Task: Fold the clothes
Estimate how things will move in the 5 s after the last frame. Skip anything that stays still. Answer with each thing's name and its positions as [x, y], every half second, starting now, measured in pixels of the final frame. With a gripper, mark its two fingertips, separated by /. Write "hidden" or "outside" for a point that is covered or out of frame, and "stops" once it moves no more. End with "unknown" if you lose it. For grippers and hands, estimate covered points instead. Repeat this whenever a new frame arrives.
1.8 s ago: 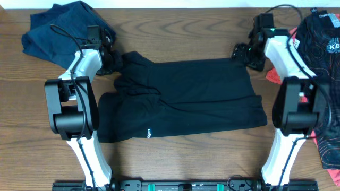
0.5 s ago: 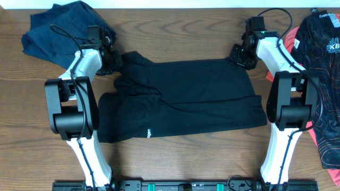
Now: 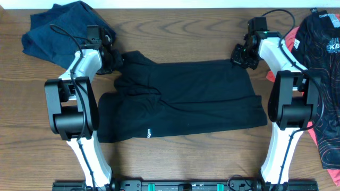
black T-shirt: [177, 99] [177, 99] [178, 100] [178, 102] [177, 105] [177, 107] [177, 110] stops
robot's left gripper: [116, 63]/[116, 63] [113, 55]/[114, 55] [113, 66]/[114, 65] [114, 71]/[114, 70] [114, 78]/[115, 78] [114, 83]/[115, 83] [111, 94]/[111, 94] [108, 103]/[109, 103] [107, 113]/[108, 112] [107, 116]/[108, 115] [106, 125]/[111, 124]
robot's right gripper: [236, 63]/[236, 64] [241, 66]/[241, 66] [246, 58]/[246, 58] [250, 65]/[250, 65] [250, 73]/[251, 74] [251, 79]/[251, 79] [254, 85]/[254, 85] [250, 88]/[250, 88] [249, 93]/[251, 94] [245, 104]/[248, 105] [242, 102]/[251, 104]

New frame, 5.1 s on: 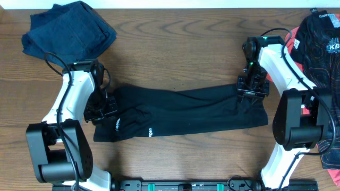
robot's left gripper: [106, 125]/[111, 123] [101, 119]/[115, 114] [119, 107]/[130, 102] [135, 108]/[143, 104] [133, 114]/[140, 109] [134, 119]/[135, 118] [123, 131]/[131, 128] [126, 119]/[132, 117] [136, 108]/[136, 108] [127, 112]/[127, 111] [119, 109]/[121, 108]
robot's right gripper: [242, 102]/[252, 104] [237, 101]/[260, 105] [235, 98]/[260, 102] [233, 98]/[259, 102] [233, 98]/[259, 102] [233, 98]/[259, 102] [233, 98]/[259, 101] [240, 96]/[246, 97] [237, 107]/[237, 107] [242, 109]/[243, 109] [252, 111]/[254, 112]

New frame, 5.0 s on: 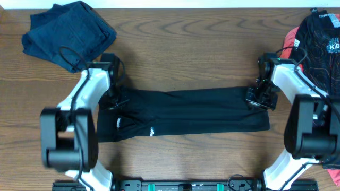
robot's left gripper: [119, 109]/[121, 108] [107, 110]/[131, 100] [108, 113]/[133, 103] stops
robot's right gripper: [252, 111]/[254, 112] [260, 95]/[284, 108] [262, 102]/[280, 116] [253, 104]/[267, 118] [253, 120]/[253, 120] [272, 113]/[272, 113] [241, 110]/[241, 110] [218, 115]/[218, 115] [209, 116]/[221, 116] [228, 102]/[234, 103] [206, 107]/[209, 108]

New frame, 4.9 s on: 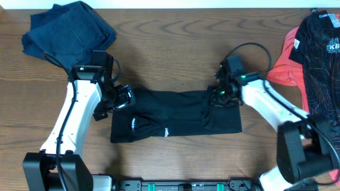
black T-shirt: [174, 114] [174, 114] [174, 114] [178, 114] [186, 114] [194, 115] [190, 115] [183, 115] stops
robot's right gripper: [210, 103]/[214, 104] [207, 109]/[218, 110] [242, 100]/[261, 105] [228, 111]/[242, 116] [225, 115]/[226, 116] [247, 121]/[247, 121] [240, 113]/[240, 113] [212, 115]/[214, 115] [200, 116]/[211, 116] [216, 103]/[216, 103] [217, 100]/[217, 100]

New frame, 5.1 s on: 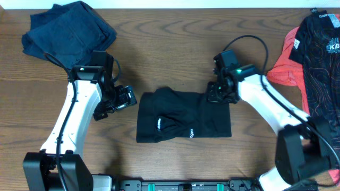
black T-shirt: [183, 115] [183, 115] [183, 115] [183, 115] [183, 115] [183, 115] [183, 115] [186, 115] [190, 114] [191, 114] [170, 113]
robot's left gripper: [108, 113]/[133, 104] [108, 113]/[133, 103] [109, 112]/[133, 103] [109, 112]/[133, 102] [115, 105]/[139, 98] [120, 110]/[140, 103] [130, 117]/[147, 109] [149, 122]/[161, 115] [157, 119]/[165, 114] [160, 116]/[160, 115] [137, 116]/[138, 116]
robot's right gripper: [212, 100]/[212, 100] [209, 105]/[209, 105] [203, 116]/[204, 116] [202, 131]/[202, 131] [188, 116]/[213, 115] [190, 121]/[216, 118] [190, 119]/[215, 117] [189, 119]/[215, 116] [190, 120]/[215, 117] [191, 121]/[216, 118] [193, 122]/[219, 118]

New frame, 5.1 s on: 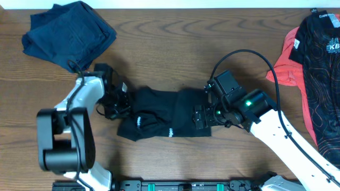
black T-shirt: [166, 113] [156, 108] [164, 110] [169, 113] [171, 113] [171, 112] [172, 111] stops
robot's left gripper: [132, 115]/[133, 115] [133, 100]/[133, 100] [156, 102]/[157, 102] [169, 110]/[171, 110] [173, 109]/[176, 109] [181, 112]/[190, 114] [179, 106]/[188, 108] [120, 99]/[141, 94] [118, 102]/[139, 97] stops
robot's right gripper: [193, 120]/[219, 117] [184, 112]/[205, 111] [173, 118]/[193, 117] [176, 122]/[196, 121] [203, 109]/[229, 110] [207, 106]/[233, 108] [215, 97]/[240, 102] [178, 99]/[199, 96] [182, 102]/[189, 100] [194, 102]/[194, 102] [202, 99]/[202, 99]

